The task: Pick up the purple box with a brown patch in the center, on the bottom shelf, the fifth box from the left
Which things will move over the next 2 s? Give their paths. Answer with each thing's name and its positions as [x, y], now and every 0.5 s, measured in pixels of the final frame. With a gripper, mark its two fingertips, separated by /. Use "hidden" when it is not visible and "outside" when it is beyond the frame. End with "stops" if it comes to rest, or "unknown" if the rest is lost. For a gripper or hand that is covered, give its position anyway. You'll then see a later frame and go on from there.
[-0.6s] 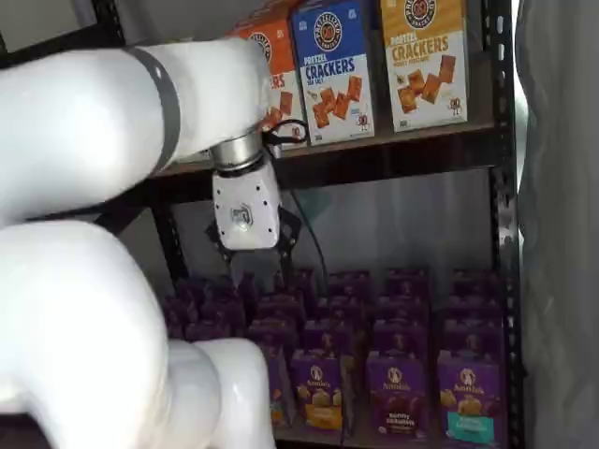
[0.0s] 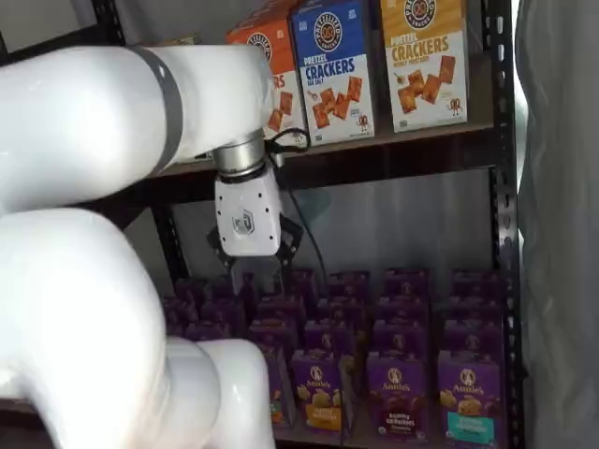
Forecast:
gripper: [241, 286]/[287, 286] [259, 308]/[304, 307] [276, 332]/[320, 333] [294, 361]/[336, 361] [305, 375]/[346, 376]

